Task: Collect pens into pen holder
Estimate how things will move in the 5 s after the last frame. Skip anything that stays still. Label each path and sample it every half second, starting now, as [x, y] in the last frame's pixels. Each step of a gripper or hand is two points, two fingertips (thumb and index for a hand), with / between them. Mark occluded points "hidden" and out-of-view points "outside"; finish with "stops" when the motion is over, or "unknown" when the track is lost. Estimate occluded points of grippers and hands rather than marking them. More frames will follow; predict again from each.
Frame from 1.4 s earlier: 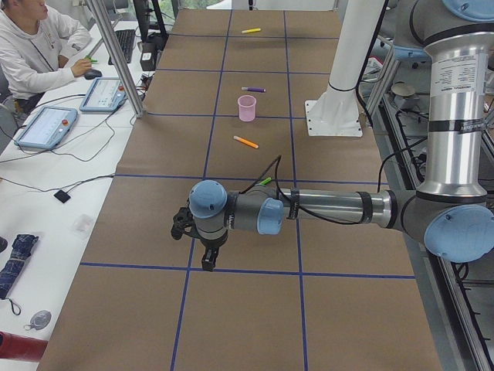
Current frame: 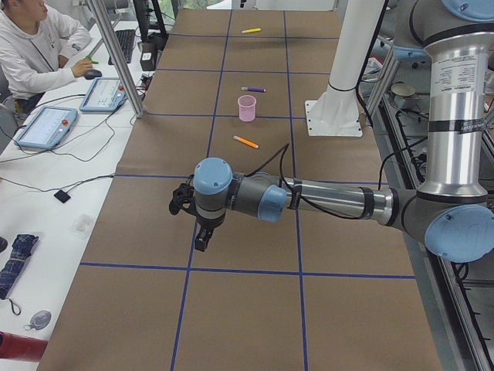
yellow pen: [251, 31] [251, 31] [251, 31] [251, 31] [251, 31] [251, 31] [251, 31] [251, 31] [251, 31] [244, 31] [231, 30]
robot's left gripper: [204, 247]/[216, 222] [186, 230]/[202, 207] [183, 224]/[199, 202] [180, 221]/[196, 199] stops
robot's right gripper: [242, 9]/[240, 2] [239, 13]/[236, 6] [242, 22]/[239, 16] [244, 33]/[242, 26] [246, 35]/[245, 29] [247, 34]/[246, 30] [248, 34]/[247, 31] [248, 34]/[247, 31] [248, 35]/[247, 32] [246, 34]/[246, 33] [227, 32]/[227, 31]

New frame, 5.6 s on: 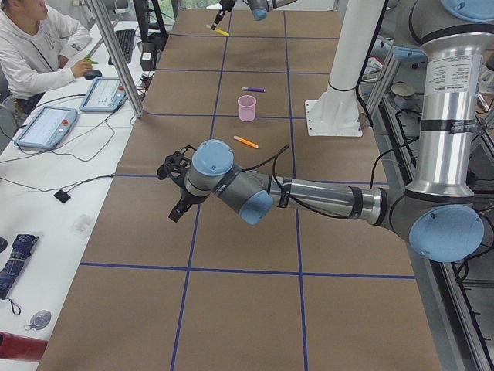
yellow pen: [218, 30] [223, 49] [228, 68] [235, 82] [242, 97] [246, 106] stops
robot's left gripper: [177, 216]/[195, 196] [179, 211]/[198, 192] [180, 211]/[198, 192] [180, 212]/[198, 194] [180, 213]/[198, 195] [180, 214]/[198, 195] [180, 214]/[198, 195] [180, 211]/[197, 192] [191, 200]/[200, 179] [225, 194]/[223, 174] [251, 191]/[242, 174]
robot's right gripper: [212, 32]/[213, 31] [215, 49]/[216, 48] [225, 71]/[225, 70] [230, 84]/[230, 83] [233, 90]/[234, 88] [232, 88]/[234, 82] [225, 85]/[228, 76] [231, 82]/[233, 74] [226, 67]/[228, 59] [218, 46]/[219, 38] [216, 32]/[216, 25]

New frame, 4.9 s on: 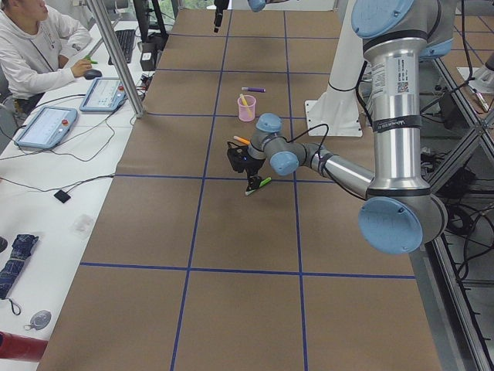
green pen: [259, 185] [258, 185] [258, 185] [257, 185] [251, 174] [245, 162] [241, 135] [238, 107] [235, 84] [239, 93] [244, 102]
robot's left gripper: [247, 191]/[240, 174] [256, 191]/[246, 176] [257, 195]/[247, 181] [253, 191]/[250, 186] [253, 189]/[251, 186] [238, 166]/[237, 162] [224, 114]/[225, 111] [229, 83]/[231, 81] [231, 79]/[233, 77] [239, 80]/[241, 79] [240, 81]/[243, 79]

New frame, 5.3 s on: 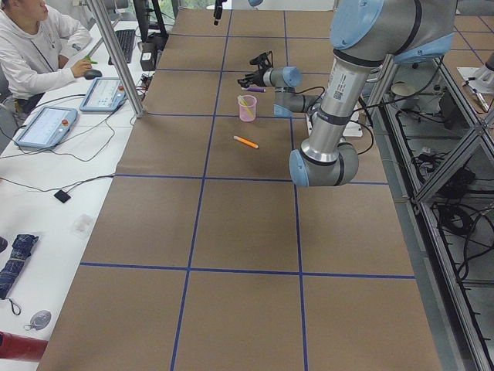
robot's left gripper: [238, 82]/[245, 78] [237, 79]/[248, 69] [228, 90]/[237, 79] [222, 101]/[232, 91] stops
robot's right gripper: [216, 27]/[215, 19] [215, 27]/[215, 20] [217, 32]/[219, 26] [223, 48]/[226, 42] [235, 72]/[238, 64] [246, 86]/[246, 78] [246, 89]/[247, 83] [245, 93]/[246, 87] stops

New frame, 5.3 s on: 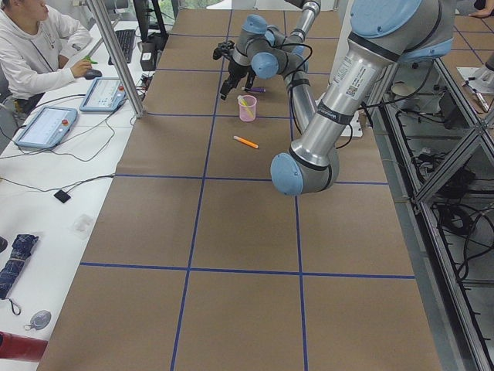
purple pen: [253, 90] [253, 90] [253, 90] [247, 86] [237, 79] [232, 76] [237, 80] [241, 89] [244, 100] [246, 107] [246, 107]
hand on the left: [65, 60]/[62, 67] [65, 60]/[62, 67] [65, 60]/[62, 67] [65, 60]/[62, 67] [64, 60]/[61, 68] [62, 62]/[59, 69] [58, 67]/[55, 73] [52, 73]/[49, 79] [46, 79]/[42, 85] [42, 84]/[38, 90] [42, 87]/[39, 93]
hand on the right: [87, 60]/[92, 63] [87, 60]/[92, 63] [87, 60]/[92, 63] [87, 60]/[92, 63] [87, 60]/[91, 63] [79, 60]/[84, 64] [61, 60]/[66, 64] [52, 69]/[57, 73] [47, 81]/[50, 85] [43, 89]/[45, 93] [44, 90]/[45, 94]
robot's left gripper: [223, 100]/[233, 89] [223, 99]/[233, 89] [223, 99]/[233, 89] [223, 99]/[233, 89] [222, 100]/[233, 90] [221, 104]/[231, 93] [220, 108]/[230, 97] [220, 109]/[229, 99] [220, 109]/[229, 99] [221, 113]/[230, 103] [228, 122]/[237, 111]
robot's right gripper: [247, 92]/[247, 88] [247, 92]/[247, 89] [247, 92]/[248, 89] [247, 91]/[247, 90] [233, 83]/[234, 81] [223, 73]/[225, 72] [228, 76]/[229, 75] [236, 83]/[237, 82] [237, 86]/[240, 83] [229, 82]/[235, 78] [216, 72]/[223, 65]

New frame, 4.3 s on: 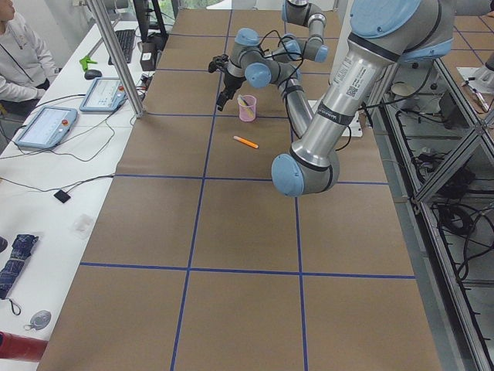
orange pen: [245, 142] [245, 142] [245, 142] [245, 142] [245, 142] [245, 142] [245, 142] [245, 142] [246, 132] [247, 117] [246, 105]
robot's left gripper: [220, 111]/[230, 100] [226, 119]/[235, 108] [228, 131]/[236, 120] [236, 135]/[243, 125] [239, 137]/[244, 130] [240, 138]/[244, 133] [240, 140]/[243, 135] [240, 142]/[243, 137] [240, 137]/[242, 135] [239, 113]/[241, 111] [234, 84]/[236, 82]
robot's right gripper: [233, 84]/[239, 79] [219, 76]/[226, 70] [217, 61]/[221, 53] [218, 48]/[220, 40] [219, 41]/[220, 33] [220, 41]/[220, 33] [220, 41]/[220, 33] [220, 41]/[220, 33] [220, 41]/[220, 33] [218, 37]/[218, 29] [216, 32]/[216, 23]

